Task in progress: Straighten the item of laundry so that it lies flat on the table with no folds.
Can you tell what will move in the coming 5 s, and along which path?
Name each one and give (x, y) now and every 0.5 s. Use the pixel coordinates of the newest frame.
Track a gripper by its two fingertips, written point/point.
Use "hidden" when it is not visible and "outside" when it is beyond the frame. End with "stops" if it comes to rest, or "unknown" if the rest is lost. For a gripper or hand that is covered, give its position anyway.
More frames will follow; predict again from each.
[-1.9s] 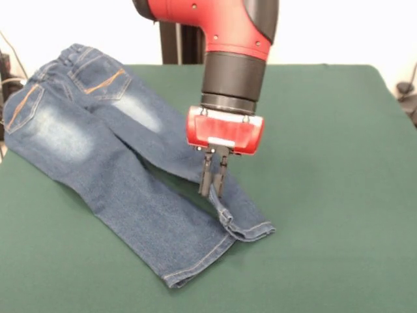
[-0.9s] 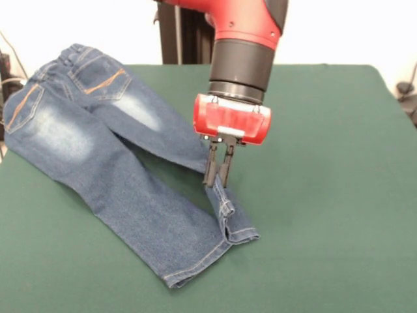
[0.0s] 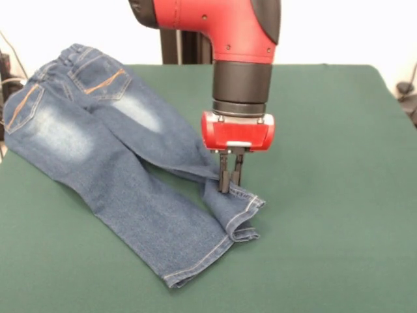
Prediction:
blue jeans: (128, 161) (128, 160) (131, 158) (134, 156) (137, 154) (138, 150) (135, 145) (138, 148) (139, 151) stops
red robot gripper with black fingers: (223, 192)/(235, 187) (229, 176)/(240, 171) (240, 159)/(251, 153) (258, 146)/(268, 139) (277, 137)/(287, 129) (290, 117)/(299, 108) (301, 99)/(309, 88) (308, 122)/(315, 112) (317, 154)/(324, 145) (317, 163)/(325, 154) (313, 175)/(322, 166)

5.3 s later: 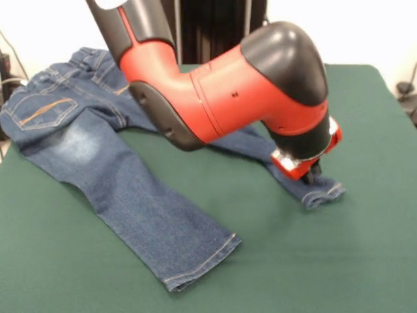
blue jeans: (140, 155) (143, 163) (142, 167) (137, 165) (136, 164) (135, 167) (135, 169) stops
red robot gripper with black fingers: (310, 183)/(319, 174) (300, 219)/(310, 211) (285, 238)/(296, 230) (253, 227)/(265, 220) (209, 217)/(222, 208) (197, 251)/(210, 242) (198, 264)/(215, 251) (199, 267)/(233, 244) (199, 268)/(233, 244) (199, 273)/(234, 250) (223, 287)/(258, 266)

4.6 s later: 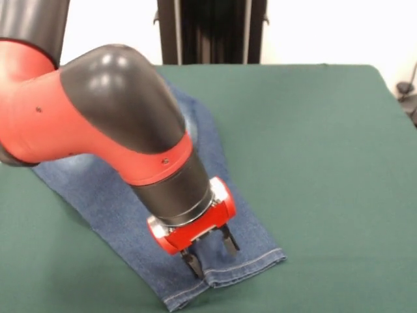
red robot gripper with black fingers: (199, 276)/(235, 253) (229, 290)/(263, 269) (286, 279)/(318, 258) (311, 274)/(341, 253) (288, 271)/(320, 252) (258, 270)/(292, 252) (238, 280)/(274, 263) (219, 296)/(256, 281) (202, 301)/(239, 288) (192, 289)/(231, 276) (186, 278)/(226, 266)

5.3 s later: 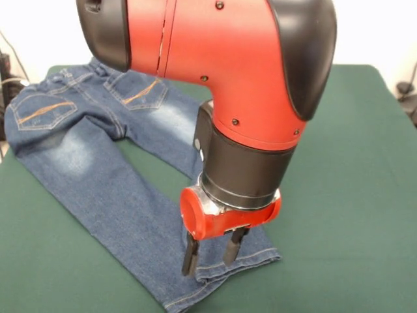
red robot gripper with black fingers: (188, 275)/(227, 264) (170, 278)/(211, 266) (158, 267)/(196, 258) (154, 266)/(192, 258) (154, 267)/(194, 259) (161, 267)/(201, 259) (167, 268)/(207, 259) (168, 269)/(208, 259) (169, 272)/(208, 262) (168, 275)/(208, 265) (175, 275)/(201, 269)

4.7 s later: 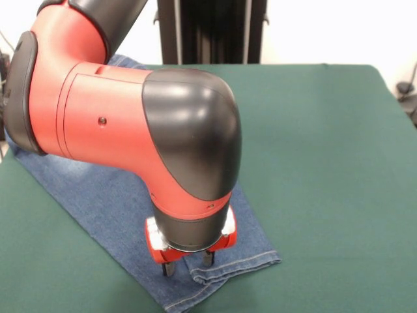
red robot gripper with black fingers: (168, 275)/(208, 265) (177, 275)/(197, 270) (181, 275)/(193, 272) (179, 275)/(195, 272) (167, 279)/(204, 270) (165, 279)/(205, 270) (165, 279)/(206, 270) (166, 279)/(206, 270) (166, 279)/(206, 270) (168, 281)/(208, 270) (170, 281)/(210, 271)

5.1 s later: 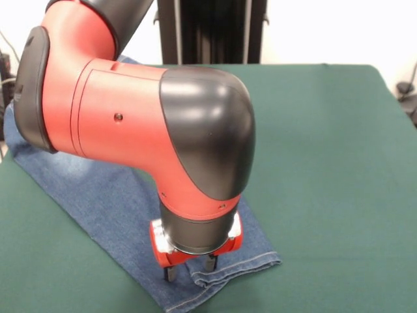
blue jeans: (135, 173) (136, 173) (136, 173) (136, 173) (138, 175) (140, 176) (141, 177) (142, 176) (144, 176) stops
red robot gripper with black fingers: (170, 281)/(210, 271) (190, 280)/(201, 277) (191, 280)/(202, 277) (192, 280)/(203, 278) (216, 285)/(228, 282) (228, 285)/(239, 284) (230, 284)/(240, 285) (241, 273)/(250, 276) (269, 262)/(275, 266) (280, 269)/(286, 276) (275, 275)/(281, 283)

